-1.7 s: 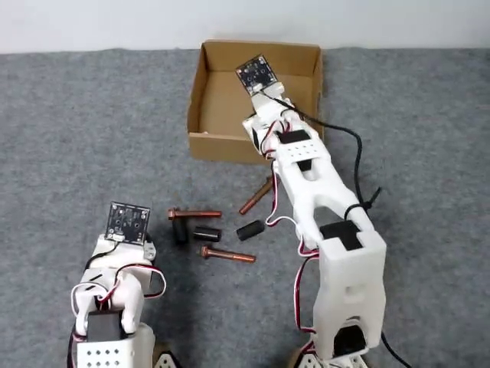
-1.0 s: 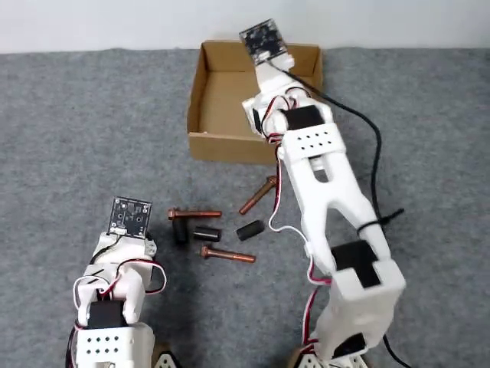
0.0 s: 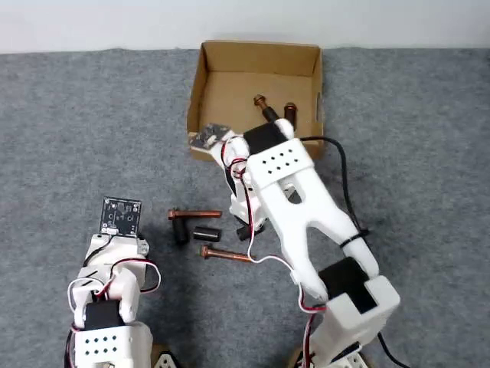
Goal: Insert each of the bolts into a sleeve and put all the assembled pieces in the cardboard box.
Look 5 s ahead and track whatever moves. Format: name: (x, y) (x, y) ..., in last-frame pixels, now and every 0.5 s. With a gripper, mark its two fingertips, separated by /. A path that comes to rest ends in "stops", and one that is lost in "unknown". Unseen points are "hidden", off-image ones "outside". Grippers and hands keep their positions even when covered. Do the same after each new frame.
black sleeve: (250, 230) (250, 230) (250, 230) (250, 230) (250, 230) (251, 231) (255, 238) (268, 246) (296, 244) (335, 236) (353, 239)
left gripper: (135, 232)/(142, 234) (135, 232)/(142, 234) (135, 232)/(142, 234) (135, 232)/(142, 234) (135, 232)/(142, 234) (135, 232)/(142, 234) (135, 232)/(142, 234) (135, 232)/(142, 234) (137, 231)/(144, 232) (140, 228)/(147, 229) (136, 196)/(144, 198)
right gripper: (247, 219)/(265, 209) (241, 233)/(258, 218) (239, 238)/(255, 221) (242, 242)/(256, 221) (247, 246)/(255, 224) (249, 245)/(254, 227) (255, 248)/(257, 232) (269, 253)/(270, 238) (293, 249)/(300, 239) (326, 238)/(341, 237) (341, 238)/(361, 245)

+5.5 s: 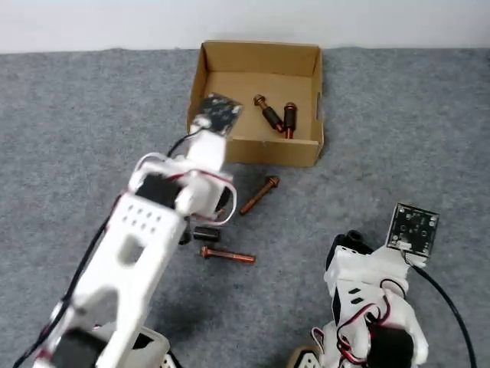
black sleeve: (354, 238) (353, 238) (353, 239) (353, 239) (352, 239) (353, 239) (355, 238) (334, 239) (295, 241) (250, 243) (241, 240)
copper bolt: (259, 195) (259, 195) (260, 195) (262, 194) (264, 194) hidden hidden hidden (203, 194) (205, 207) (216, 214)
left gripper: (212, 186)/(227, 192) (239, 183)/(258, 192) (253, 182)/(271, 191) (258, 183)/(272, 191) (263, 184)/(274, 191) (250, 182)/(260, 189) (232, 180)/(242, 186) (209, 181)/(222, 186) (194, 188)/(209, 191) (194, 201)/(210, 202) (203, 207)/(220, 208)
right gripper: (342, 238)/(361, 245) (342, 238)/(361, 245) (341, 238)/(360, 245) (341, 238)/(360, 245) (341, 238)/(360, 245) (342, 237)/(361, 244) (343, 236)/(362, 243) (323, 238)/(343, 243) (285, 243)/(304, 242) (241, 248)/(259, 238) (231, 247)/(249, 233)

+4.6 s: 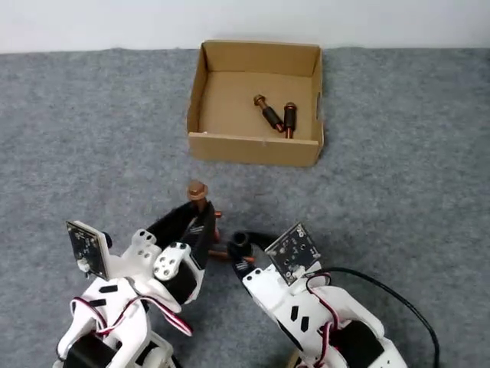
black sleeve: (241, 243) (240, 239) (240, 240) (240, 241) (240, 242) (239, 243) (247, 244) (279, 236) (281, 198) (269, 152) hidden
copper bolt: (206, 210) (219, 215) (227, 212) (232, 227) (234, 232) (237, 238) (247, 241) (279, 232) (281, 194) (269, 147) hidden
left gripper: (194, 203)/(210, 205) (206, 208)/(223, 209) (215, 204)/(231, 205) (218, 219)/(235, 221) (209, 222)/(223, 224) (201, 226)/(210, 227) (185, 227)/(192, 228) (155, 224)/(162, 225) (151, 227)/(158, 228) (148, 228)/(155, 230) (146, 228)/(153, 230)
right gripper: (232, 248)/(250, 237) (231, 246)/(249, 232) (232, 248)/(248, 232) (232, 248)/(248, 232) (231, 247)/(248, 233) (230, 247)/(248, 233) (238, 246)/(256, 234) (269, 237)/(289, 232) (269, 199)/(291, 196) (256, 150)/(278, 147) (254, 145)/(275, 140)

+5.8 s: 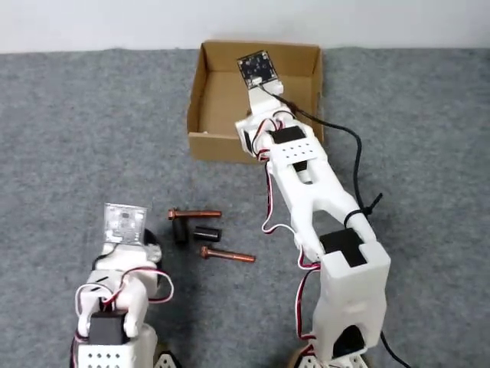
black sleeve: (207, 234) (207, 234) (207, 234) hidden hidden (230, 218) (265, 196) (301, 214) (336, 233) (358, 244) (360, 244)
copper bolt: (227, 255) (227, 255) (227, 255) (227, 256) (227, 262) (228, 267) stops
left gripper: (142, 228)/(149, 231) (133, 230)/(140, 232) (123, 231)/(131, 234) (121, 232)/(129, 234) (121, 231)/(129, 233) (123, 229)/(130, 231) (127, 227)/(134, 229) (134, 226)/(141, 228) (141, 224)/(148, 227) (155, 224)/(165, 227) (173, 222)/(187, 227)
right gripper: (252, 136)/(270, 129) (229, 176)/(247, 167) (207, 217)/(224, 205) (205, 241)/(215, 222) (211, 245)/(217, 228) (228, 225)/(234, 210) (262, 201)/(269, 190) (294, 218)/(306, 214) (326, 234)/(342, 237) (346, 244)/(365, 251) (347, 244)/(367, 251)

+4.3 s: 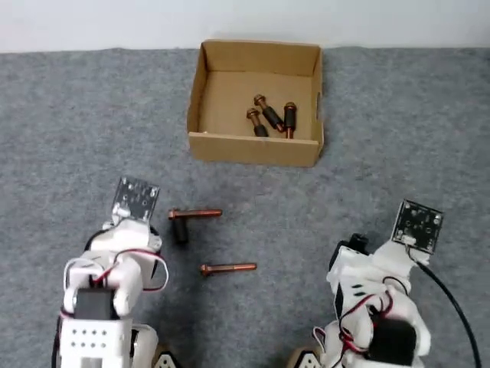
black sleeve: (358, 244) (358, 244) (362, 245) (365, 245) stops
black sleeve: (180, 231) (180, 231) (180, 231) (180, 231) (178, 231) (171, 233) (164, 235) stops
left gripper: (145, 224)/(152, 226) (171, 223)/(183, 228) (176, 220)/(192, 224) (181, 216)/(201, 219) (183, 215)/(206, 215) (173, 222)/(197, 211) (166, 223)/(191, 205) (167, 223)/(189, 204) (170, 220)/(191, 204) (173, 220)/(196, 206) (177, 229)/(206, 213)
right gripper: (345, 244)/(364, 251) (346, 244)/(365, 251) (349, 244)/(368, 252) (353, 244)/(372, 253) stops

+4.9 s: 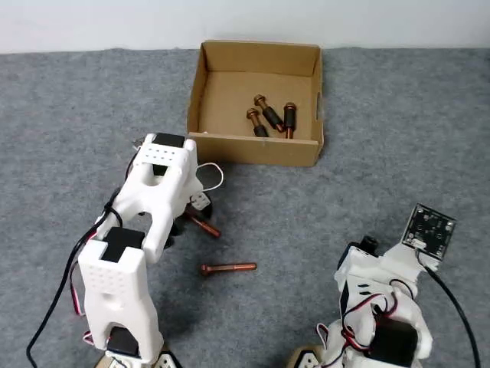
black sleeve: (368, 246) (368, 246) (368, 246) (371, 241) (350, 239) (298, 239) (256, 238) (247, 245) stops
copper bolt: (198, 221) (198, 221) (190, 229) (186, 211) hidden (168, 193) (187, 208) (201, 211) (209, 214) (213, 216) (217, 218)
left gripper: (175, 230)/(207, 212) (185, 224)/(202, 214) (182, 228)/(194, 223) (178, 207)/(191, 203) (164, 196)/(178, 192) (159, 187)/(173, 186) (178, 204)/(193, 202) (191, 207)/(207, 204) (199, 209)/(214, 207) (202, 210)/(217, 208) (205, 212)/(221, 210)
right gripper: (355, 245)/(374, 255) (355, 245)/(374, 255) (355, 245)/(374, 255) (358, 239)/(377, 249) (337, 239)/(358, 245) (288, 244)/(308, 242) (248, 245)/(265, 235) (239, 252)/(256, 240) (234, 250)/(252, 236) stops

